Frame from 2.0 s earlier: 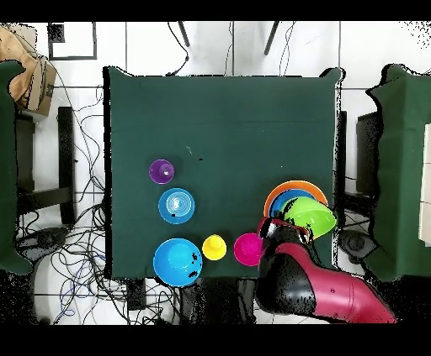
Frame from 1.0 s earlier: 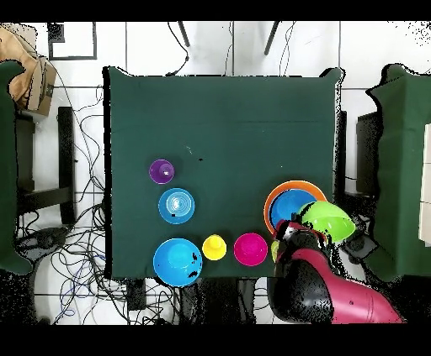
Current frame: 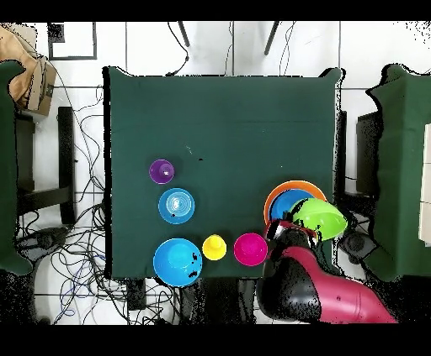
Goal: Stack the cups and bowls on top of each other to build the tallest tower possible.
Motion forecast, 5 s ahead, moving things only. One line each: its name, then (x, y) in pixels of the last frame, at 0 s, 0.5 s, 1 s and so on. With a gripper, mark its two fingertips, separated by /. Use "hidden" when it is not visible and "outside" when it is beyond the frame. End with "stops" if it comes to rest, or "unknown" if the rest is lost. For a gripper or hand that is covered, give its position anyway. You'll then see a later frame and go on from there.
green bowl: (320, 220) (301, 214) (299, 209) (294, 210) stops
gripper: (291, 213)/(291, 213) (279, 211)/(294, 216) (284, 213)/(298, 218) (284, 213)/(298, 218) (261, 208)/(277, 212) (232, 197)/(247, 202) (234, 190)/(250, 196) (227, 185)/(242, 191) (222, 177)/(236, 184) (223, 174)/(237, 181) (222, 180)/(236, 187)

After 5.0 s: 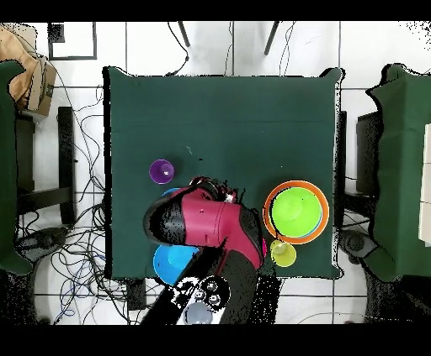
gripper: (222, 181)/(236, 187) (220, 184)/(233, 190) (237, 195)/(250, 203) (274, 211)/(285, 222) (270, 219)/(282, 228) (259, 218)/(272, 226) (257, 215)/(270, 223) (263, 213)/(276, 221) (259, 214)/(272, 221) (257, 215)/(270, 222) (256, 220)/(269, 226)

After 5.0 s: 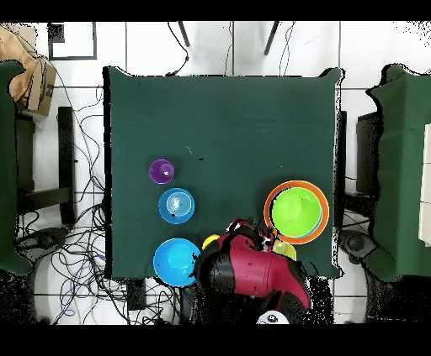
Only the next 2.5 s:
gripper: (256, 220)/(269, 226) (259, 224)/(272, 230) (260, 211)/(272, 219) (248, 203)/(261, 210) (238, 199)/(250, 207) (235, 197)/(247, 204)

